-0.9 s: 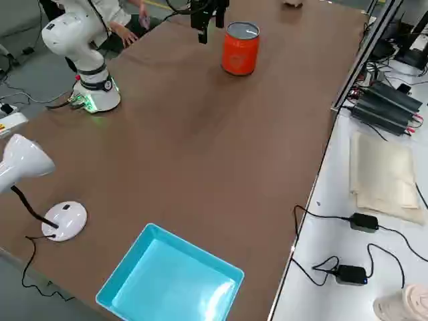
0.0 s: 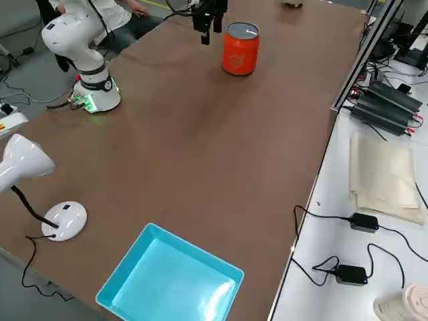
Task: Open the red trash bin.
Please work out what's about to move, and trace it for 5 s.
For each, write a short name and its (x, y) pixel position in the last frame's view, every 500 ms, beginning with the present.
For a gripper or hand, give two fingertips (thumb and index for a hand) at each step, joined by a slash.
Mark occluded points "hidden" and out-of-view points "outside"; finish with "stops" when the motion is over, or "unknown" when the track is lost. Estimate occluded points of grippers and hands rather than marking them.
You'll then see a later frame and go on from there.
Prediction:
black robot gripper: (205, 44)/(217, 32) (215, 34)/(223, 26) (224, 24)/(229, 19) (230, 17)/(236, 16) (232, 15)/(244, 18) (234, 13)/(251, 19) (236, 16)/(252, 21) (237, 19)/(251, 23) (233, 22)/(251, 23) (234, 26)/(250, 24) (235, 30)/(250, 25)
human hand on the right: (138, 16)/(147, 15) (138, 16)/(147, 16) (138, 17)/(147, 17) (138, 17)/(147, 18) (138, 17)/(147, 18) (138, 17)/(147, 18) (138, 17)/(147, 18) (138, 17)/(146, 18) (138, 17)/(146, 18) (129, 8)/(135, 8) (124, 4)/(129, 4)

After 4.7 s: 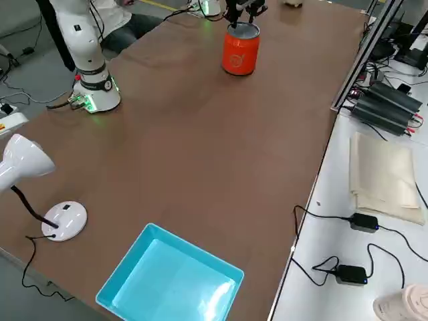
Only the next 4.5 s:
gray trash bin lid: (243, 30) (243, 30) (243, 30) (245, 24) (247, 19) stops
black robot gripper: (234, 28)/(250, 25) (235, 31)/(250, 25) (237, 34)/(250, 25) (243, 25)/(252, 19) (250, 16)/(255, 14) (251, 13)/(265, 7) (234, 20)/(251, 10) (207, 36)/(226, 21) (195, 50)/(213, 33) (196, 57)/(214, 39)
human hand on the right: (126, 4)/(131, 4) (122, 4)/(128, 4) (119, 4)/(124, 3) (130, 8)/(137, 9) (140, 13)/(149, 14) (138, 15)/(147, 15) (138, 15)/(147, 15) (138, 15)/(147, 15) (138, 15)/(147, 12) (139, 15)/(146, 9)

